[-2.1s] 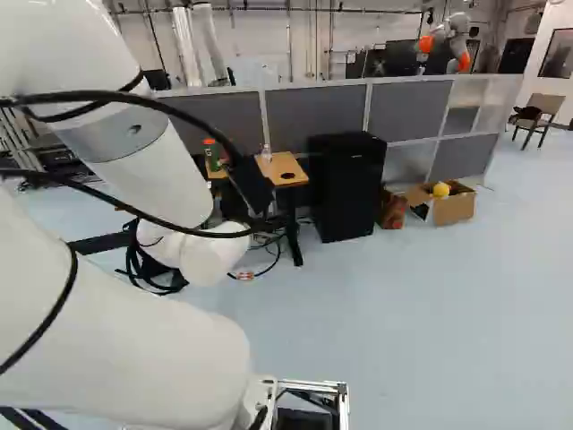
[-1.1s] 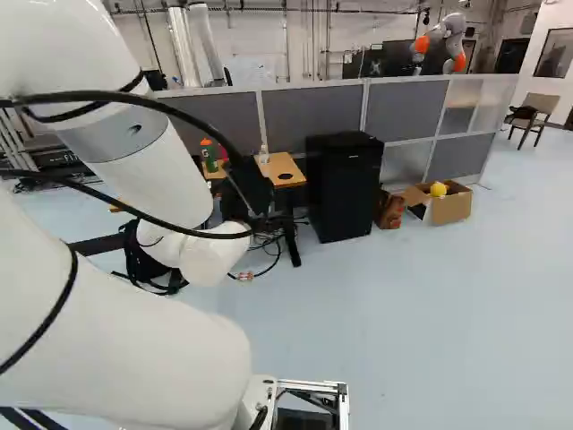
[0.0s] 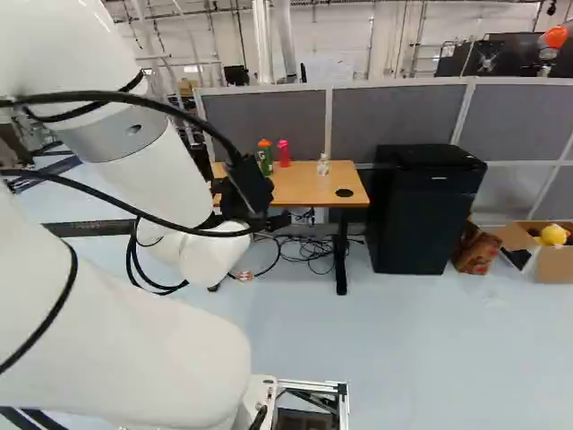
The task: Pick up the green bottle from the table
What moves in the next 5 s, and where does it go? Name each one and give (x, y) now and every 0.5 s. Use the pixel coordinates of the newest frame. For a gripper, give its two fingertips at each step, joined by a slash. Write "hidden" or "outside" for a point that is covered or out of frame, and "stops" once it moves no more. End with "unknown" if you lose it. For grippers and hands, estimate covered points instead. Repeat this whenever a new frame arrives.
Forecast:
green bottle with orange cap: (265, 158) (283, 163) (283, 169) (274, 174) (270, 177) (269, 178) stops
black robot gripper: (287, 214)/(237, 209) (287, 214)/(237, 209) (287, 214)/(237, 209) (287, 214)/(237, 209) (288, 211)/(240, 206) (290, 206)/(243, 201) (292, 202)/(247, 196) (296, 196)/(254, 191) (302, 189)/(262, 184) (302, 182)/(266, 178) (299, 179)/(263, 176)

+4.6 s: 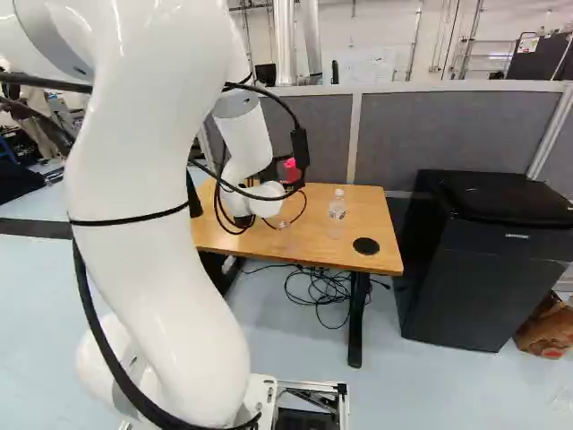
green bottle with orange cap: (267, 180) (267, 180) (267, 180) (267, 180) (267, 180) (267, 180) (267, 180) (268, 179) (270, 174) (273, 166) (275, 159)
black robot gripper: (302, 181)/(266, 177) (298, 179)/(263, 176) (294, 176)/(259, 174) (289, 176)/(256, 175) (285, 177)/(253, 178) (281, 179)/(253, 182) (278, 181)/(257, 183) (276, 180)/(260, 183) (278, 175)/(262, 178) (281, 167)/(264, 169) (284, 160)/(266, 163)

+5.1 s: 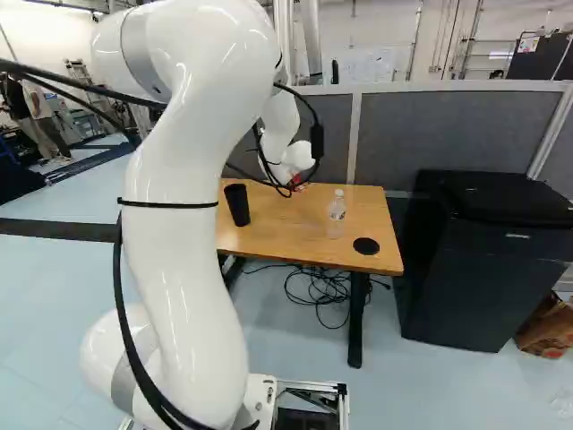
green bottle with orange cap: (276, 158) (276, 156) (277, 154) (276, 154) (275, 157) (271, 164) (267, 174) (262, 188) (261, 200) (261, 209) (261, 212)
black robot gripper: (285, 159)/(267, 161) (285, 157)/(267, 159) (285, 156)/(268, 158) (285, 156)/(267, 158) (284, 159)/(265, 160) (281, 166)/(261, 166) (277, 176)/(257, 176) (273, 190)/(252, 188) (273, 201)/(250, 199) (274, 210)/(249, 207) (275, 213)/(249, 211)

